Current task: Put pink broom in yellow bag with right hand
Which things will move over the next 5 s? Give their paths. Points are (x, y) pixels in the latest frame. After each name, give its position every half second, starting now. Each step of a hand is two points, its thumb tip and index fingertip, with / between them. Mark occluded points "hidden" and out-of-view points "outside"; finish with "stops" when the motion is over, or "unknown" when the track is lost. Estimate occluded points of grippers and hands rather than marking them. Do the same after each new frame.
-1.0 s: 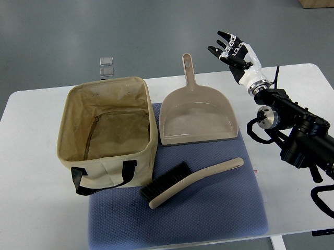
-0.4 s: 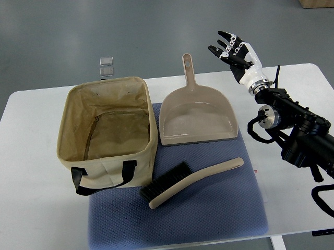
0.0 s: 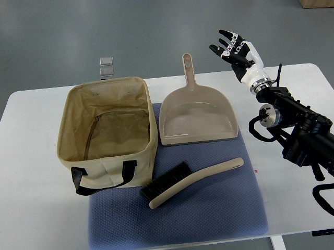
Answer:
pink hand broom with black bristles: (190, 182) (190, 182) (190, 182) (190, 182) (190, 182) (190, 182) (190, 182) (189, 182) (188, 182) (191, 178) (205, 147)
black and white robot hand: (222, 56)/(220, 31) (225, 61)/(222, 36) (220, 70)/(221, 48) (215, 124)/(201, 104) (223, 164)/(201, 149) (225, 175)/(204, 162) (221, 177)/(202, 165) (218, 174)/(202, 164) (214, 171)/(201, 163) (217, 163)/(206, 156) (233, 132)/(222, 126)

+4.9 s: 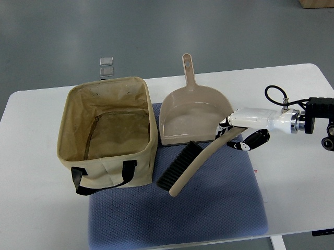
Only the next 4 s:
pink hand broom with black bristles: (200, 159) (226, 98) (208, 50) (118, 82) (105, 122) (118, 133) stops
black and white robot hand: (227, 143)/(216, 137) (255, 89)/(245, 80) (240, 41)/(230, 30) (149, 66)/(138, 58) (132, 101)/(120, 96) (141, 105)/(122, 92) (180, 67)/(177, 45) (215, 58)/(213, 33) (229, 55)/(227, 31)

